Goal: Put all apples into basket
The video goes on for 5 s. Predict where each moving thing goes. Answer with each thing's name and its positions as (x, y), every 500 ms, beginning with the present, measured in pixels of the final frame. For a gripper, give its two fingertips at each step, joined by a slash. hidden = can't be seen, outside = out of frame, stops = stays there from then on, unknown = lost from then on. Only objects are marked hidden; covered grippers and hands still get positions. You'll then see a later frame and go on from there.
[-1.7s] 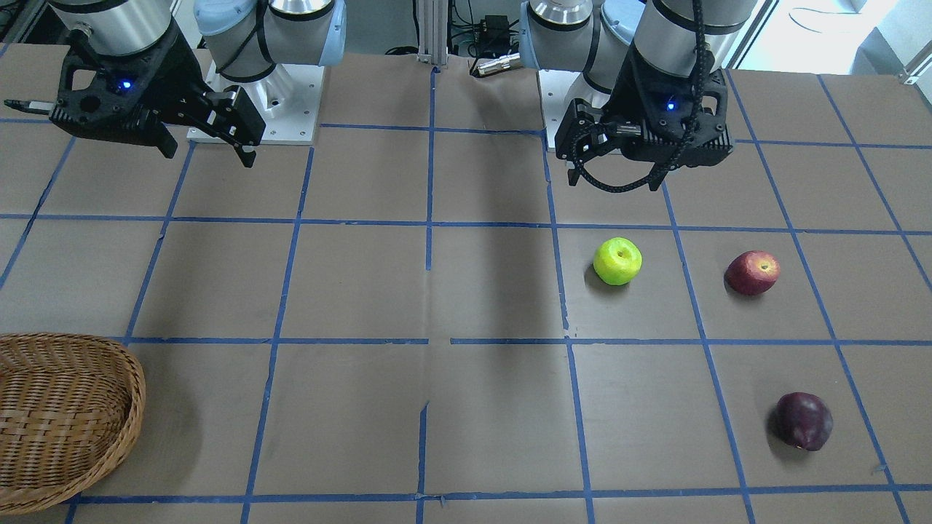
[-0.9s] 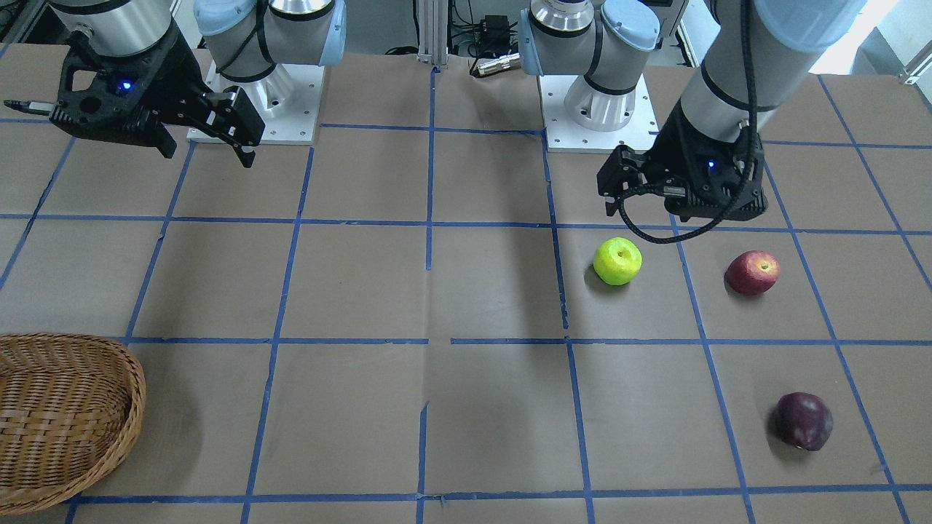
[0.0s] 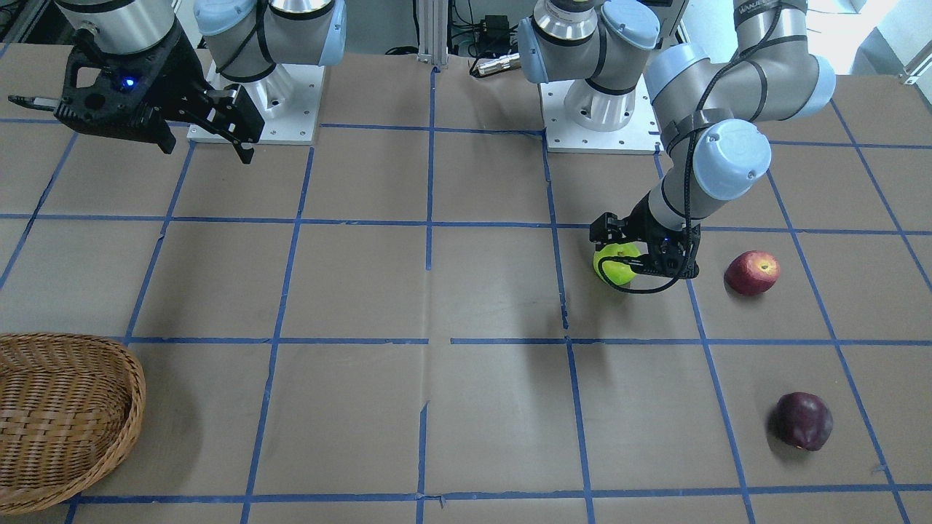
green apple: (617, 262) (617, 265) (617, 267) (608, 273) (539, 300) (472, 324) (425, 336) stops
robot's left gripper: (647, 253)/(598, 246) (640, 260)/(593, 255) (640, 262)/(594, 258) (633, 269)/(591, 267) (587, 293)/(539, 297) (481, 319)/(432, 324) (452, 327)/(402, 332) (475, 313)/(419, 318) (586, 279)/(526, 279) (720, 252)/(661, 243) (788, 267)/(735, 257)
robot's right gripper: (247, 159)/(175, 150) (245, 157)/(174, 146) (248, 156)/(176, 145) (248, 155)/(176, 145) (247, 156)/(176, 145) (249, 158)/(178, 148) (249, 160)/(178, 150) (248, 169)/(179, 158) (288, 234)/(225, 219) (408, 292)/(353, 273) (450, 324)/(398, 303)

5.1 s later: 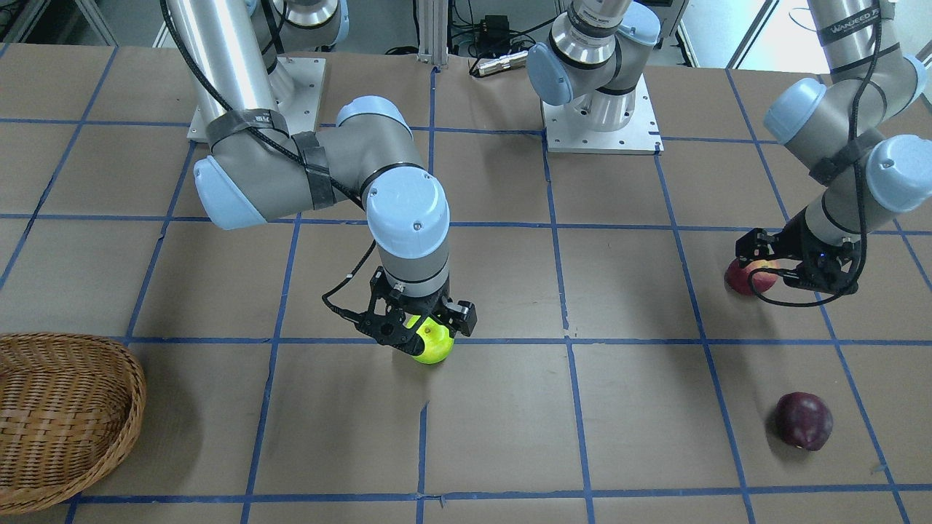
green apple: (428, 338) (428, 340) (428, 342) (367, 342) (281, 341) (82, 343) hidden hidden hidden (0, 399) (2, 399)
red apple: (753, 272) (752, 272) (750, 272) (730, 271) (703, 270) (600, 289) (496, 320) (458, 329) (445, 329) (434, 329) (434, 329)
robot's left gripper: (791, 272)/(739, 264) (769, 280)/(723, 270) (760, 274)/(717, 264) (765, 278)/(725, 270) (734, 268)/(690, 264) (616, 281)/(569, 286) (504, 317)/(460, 323) (463, 319)/(422, 324) (457, 316)/(408, 322) (484, 307)/(427, 313) (635, 297)/(578, 300)
robot's right gripper: (451, 330)/(400, 308) (451, 342)/(404, 319) (452, 351)/(406, 329) (449, 346)/(407, 325) (339, 355)/(292, 325) (103, 367)/(50, 340) outside outside outside outside (88, 403)/(16, 396)

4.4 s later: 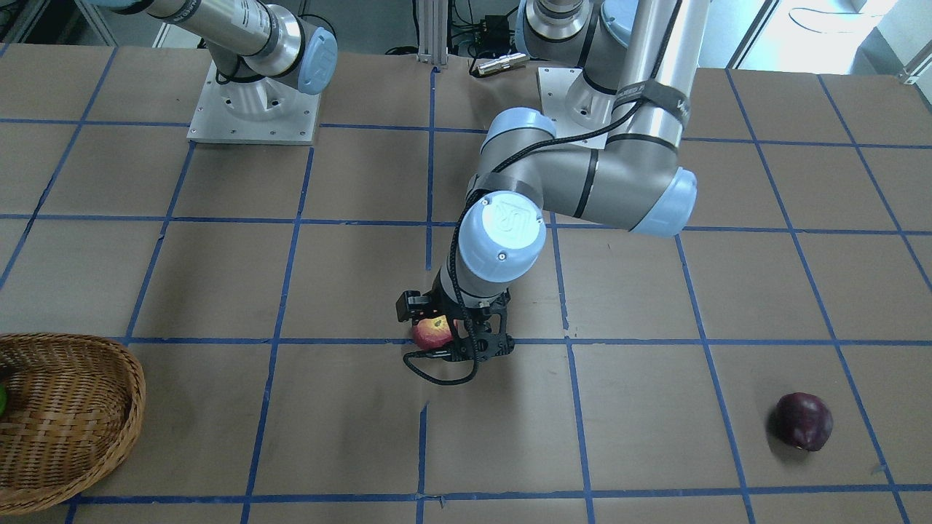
red apple: (434, 329) (434, 329) (434, 329) (434, 329) (434, 329) (434, 330) (433, 332) (433, 334) (339, 346) (230, 359) (108, 361)
dark purple apple: (801, 421) (801, 421) (801, 421) (801, 421) (801, 421) (798, 419) (791, 417) (784, 414) (677, 395) (552, 374) (460, 335)
robot's left gripper: (473, 310)/(418, 316) (609, 291)/(551, 294) (771, 358)/(709, 355) (830, 400)/(769, 383) (832, 419)/(773, 399) (831, 424)/(773, 404) (814, 423)/(763, 405) (801, 415)/(754, 398) (736, 389)/(688, 380) (579, 363)/(531, 364) (459, 323)/(415, 324)
robot's right gripper: outside (73, 408)/(1, 400) (181, 380)/(111, 374) (351, 354)/(290, 343) (443, 325)/(387, 311) (458, 319)/(406, 306) (461, 324)/(411, 312) (457, 326)/(416, 316) (436, 335)/(393, 322) (274, 359)/(227, 339) (131, 360)/(80, 346)

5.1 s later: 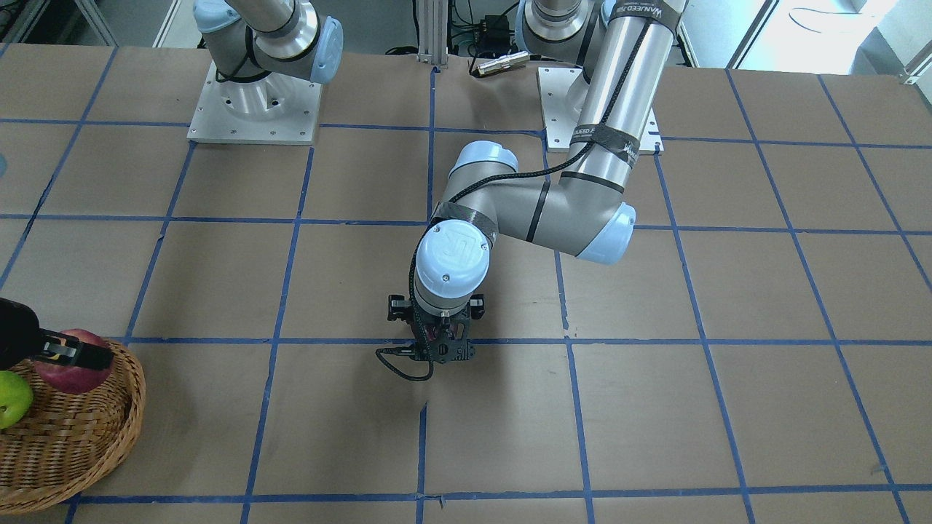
red apple: (73, 361) (63, 373) (54, 385) (38, 393) (20, 399) stops
robot's left gripper: (453, 317)/(410, 317) (454, 316)/(401, 318) (494, 267)/(433, 273) (576, 191)/(511, 192) (622, 192)/(556, 186) (645, 203)/(578, 197) stops
robot's right gripper: (108, 359)/(57, 347) (87, 369)/(38, 360) (77, 382)/(29, 374) (60, 384)/(9, 377) (38, 391)/outside (41, 398)/outside (48, 363)/outside (145, 340)/(81, 334) (323, 347)/(261, 336) (418, 354)/(362, 347) (454, 338)/(401, 331)

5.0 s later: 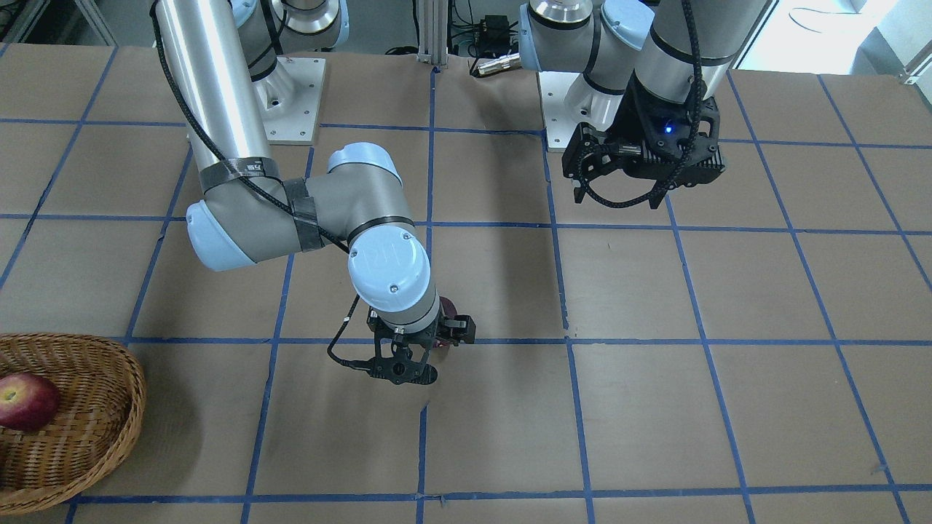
dark purple apple: (434, 322) (434, 325) (434, 327) (380, 336) (255, 353) (131, 370) (79, 383) (81, 394) (84, 405) stops
robot's right gripper: (454, 338)/(401, 331) (455, 325)/(404, 318) (461, 321)/(415, 314) (438, 340)/(393, 330) (276, 373)/(228, 354) (123, 375)/(68, 361) (106, 390)/(51, 379) (105, 403)/(51, 394) (111, 406)/(52, 396) (94, 365)/(26, 353) (132, 244)/(58, 232)

